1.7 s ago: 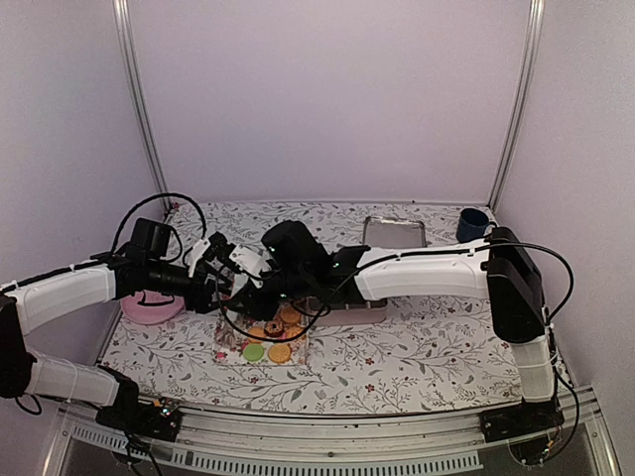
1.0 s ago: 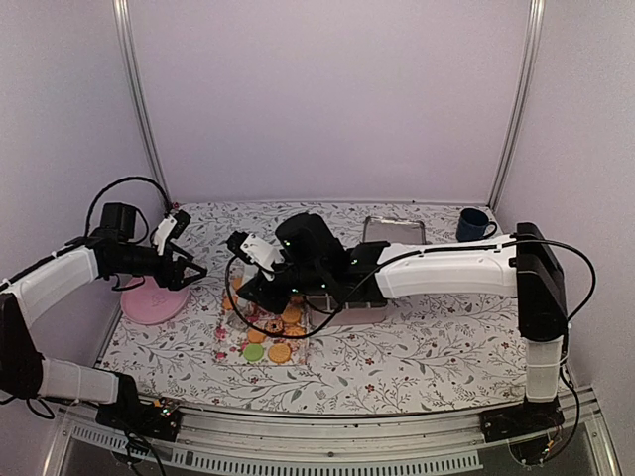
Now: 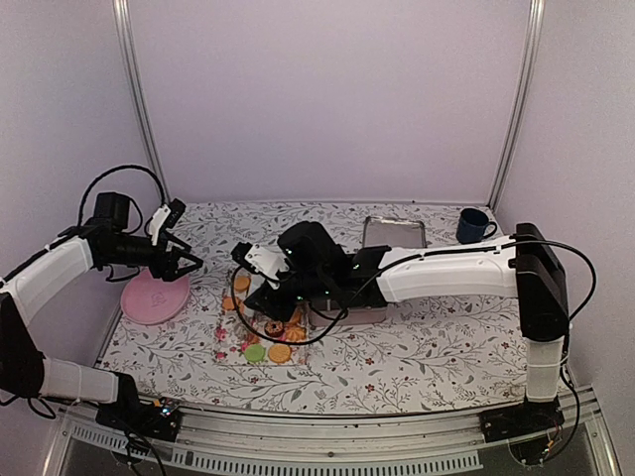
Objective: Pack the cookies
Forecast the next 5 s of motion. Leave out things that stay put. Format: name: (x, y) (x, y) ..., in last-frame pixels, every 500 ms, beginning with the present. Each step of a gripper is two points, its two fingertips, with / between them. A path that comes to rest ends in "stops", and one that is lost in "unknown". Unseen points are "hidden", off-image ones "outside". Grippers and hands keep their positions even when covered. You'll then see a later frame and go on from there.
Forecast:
white-handled tongs: (255, 308) (262, 307) (315, 238) (349, 241) (363, 251) (363, 247) (359, 239) (324, 244) (291, 260) (259, 277) (256, 288)
small orange cookie: (256, 334) (259, 332) (301, 265) (331, 270) (346, 280) (351, 285) (354, 289) (355, 291) (355, 291) (355, 291) hidden
robot's left gripper: (190, 249)/(201, 263) (190, 249)/(201, 263) (190, 246)/(201, 258) (190, 250)/(201, 264) (190, 251)/(201, 264) (189, 248)/(200, 262) (189, 248)/(200, 262) (184, 249)/(196, 263) (177, 257)/(189, 271) (173, 260)/(187, 276) (174, 261)/(187, 277)
robot's right gripper: (248, 303)/(257, 288) (254, 302)/(259, 294) (304, 232)/(310, 225) (345, 246)/(351, 239) (357, 257)/(363, 250) (361, 253)/(367, 246) (358, 254)/(368, 242) (324, 241)/(332, 228) (260, 266)/(267, 255) (251, 278)/(258, 268) (253, 313)/(259, 301)

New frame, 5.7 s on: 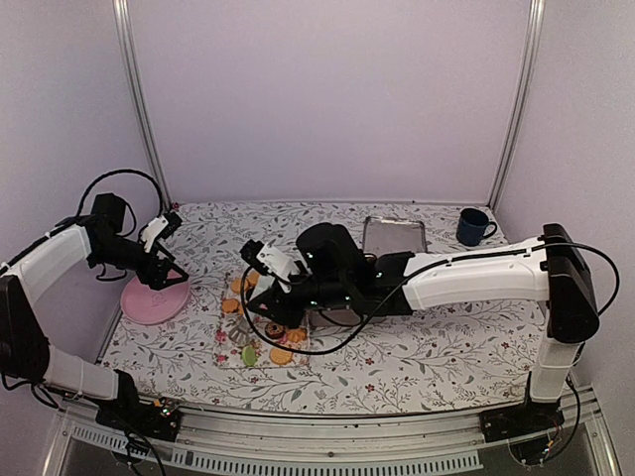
white-handled tongs: (252, 303) (246, 307) (240, 311) (238, 313) (243, 312) (247, 312) (317, 272) (358, 254) (370, 253) (377, 254) (379, 254)
green round cookie: (249, 355) (248, 353) (247, 352) (246, 350) (246, 348) (246, 346) (309, 304) (347, 284) (360, 282) (369, 283) (372, 285)
robot's right gripper: (248, 307)/(256, 295) (239, 283)/(248, 269) (228, 307)/(238, 291) (229, 319)/(238, 303) (232, 327)/(242, 310) (237, 318)/(244, 306) (305, 247)/(316, 237) (371, 248)/(381, 240) (377, 243)/(387, 235) (371, 249)/(384, 238) (369, 239)/(383, 228)

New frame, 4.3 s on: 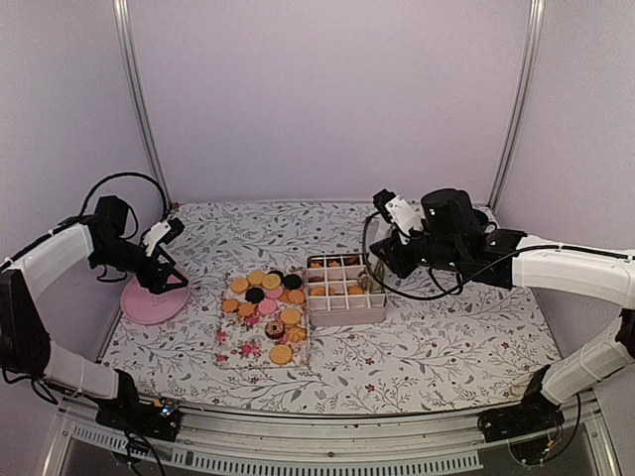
white-handled tongs: (378, 253) (376, 255) (383, 254) (383, 254) (385, 241) (366, 227) (301, 248) (253, 278) (244, 270) (245, 269) (248, 256)
robot's left gripper: (174, 265)/(186, 283) (174, 265)/(186, 284) (174, 266)/(186, 284) (174, 266)/(186, 284) (174, 266)/(186, 284) (174, 267)/(186, 285) (183, 271)/(191, 294) (214, 277)/(206, 301) (223, 288)/(214, 302) (229, 300)/(224, 307) (228, 307)/(228, 307)
robot's right gripper: (373, 247)/(385, 237) (369, 249)/(384, 237) (373, 232)/(383, 223) (373, 230)/(381, 223) (375, 218)/(384, 212) (365, 189)/(373, 183) (282, 215)/(287, 208) (237, 244)/(237, 236) (231, 236)/(230, 226) (232, 238)/(229, 227) (234, 243)/(228, 222)

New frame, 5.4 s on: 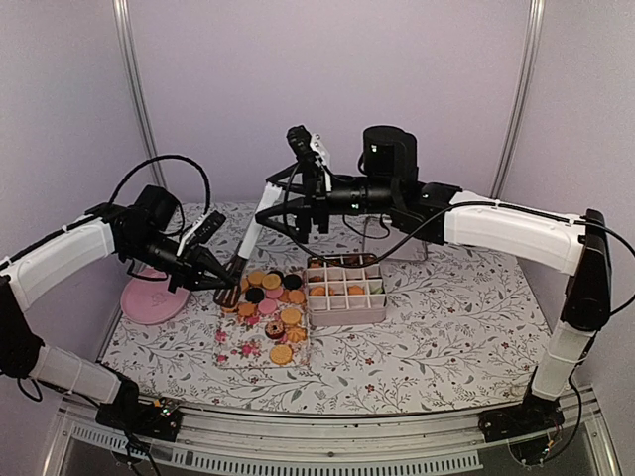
white-handled tongs: (250, 244) (248, 237) (249, 238) (249, 240) (255, 248) (262, 256) (266, 268) (267, 287) (271, 309) (273, 317) (274, 324)
robot's left gripper: (234, 284)/(234, 284) (236, 275)/(236, 275) (237, 277)/(237, 277) (236, 277)/(236, 277) (236, 274)/(235, 279) (227, 258)/(227, 287) (192, 255)/(203, 280) stops
robot's right gripper: (258, 218)/(269, 183) (274, 229)/(280, 203) (247, 241)/(248, 223) (242, 238)/(244, 223) (237, 235)/(240, 225) (249, 243)/(253, 237) (258, 274)/(263, 266) (247, 295)/(257, 283) (258, 308)/(270, 296) (258, 316)/(271, 304) (261, 321)/(276, 308)

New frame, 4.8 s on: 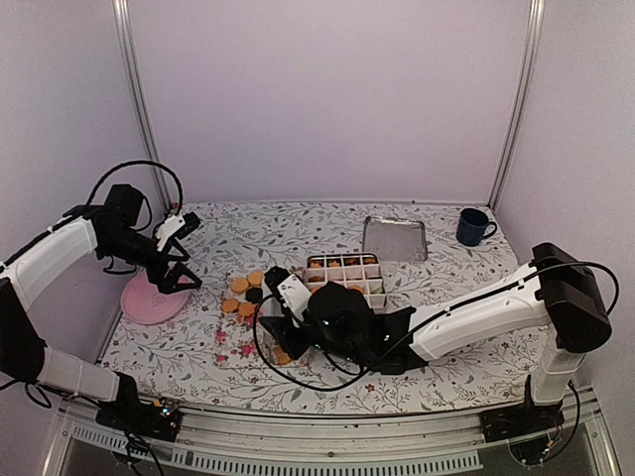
white-handled tongs: (274, 323) (274, 326) (275, 329) (273, 327) (271, 326) (263, 311) (252, 293) (242, 276) (243, 263) (249, 264) (253, 269)
robot's left gripper: (189, 259)/(200, 284) (191, 258)/(201, 283) (191, 257)/(201, 282) (190, 256)/(200, 281) (190, 256)/(200, 281) (195, 257)/(203, 284) (223, 273)/(218, 300) (232, 292)/(227, 305) (236, 306)/(236, 307) (236, 309)/(236, 309) (239, 312)/(239, 312)
robot's right gripper: (261, 320)/(276, 307) (261, 326)/(276, 313) (265, 332)/(282, 318) (275, 329)/(285, 322) (277, 316)/(278, 315) (272, 309)/(272, 309) (260, 277)/(260, 277) (250, 247)/(250, 247) (251, 246)/(253, 244) (270, 274)/(296, 239) (260, 268)/(271, 240)

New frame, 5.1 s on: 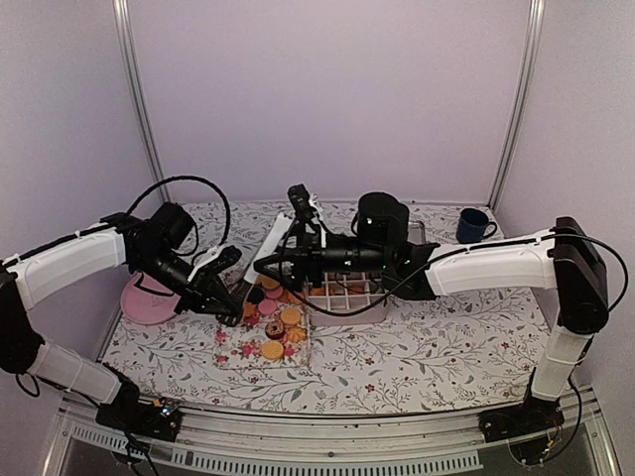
white-handled tongs: (254, 271) (256, 273) (256, 276) (264, 294) (269, 318) (274, 329) (274, 327) (279, 328) (283, 328) (287, 325) (297, 290)
round golden waffle biscuit: (273, 350) (273, 350) (273, 350) (273, 350) (273, 350) (277, 349) (279, 347) (280, 347) (284, 348) (287, 347) (294, 313)
robot's left gripper: (239, 313)/(239, 313) (238, 316)/(238, 316) (237, 317)/(237, 317) (240, 306)/(237, 320) (218, 281)/(220, 309) (214, 283)/(216, 312) stops
robot's right gripper: (255, 268)/(263, 246) (254, 266)/(258, 256) (251, 275)/(257, 261) (254, 284)/(258, 277) (259, 322)/(267, 312) (260, 322)/(271, 309) (261, 319)/(274, 304) (265, 322)/(279, 306) (273, 329)/(287, 314) (276, 328)/(285, 318) (275, 303)/(285, 292)

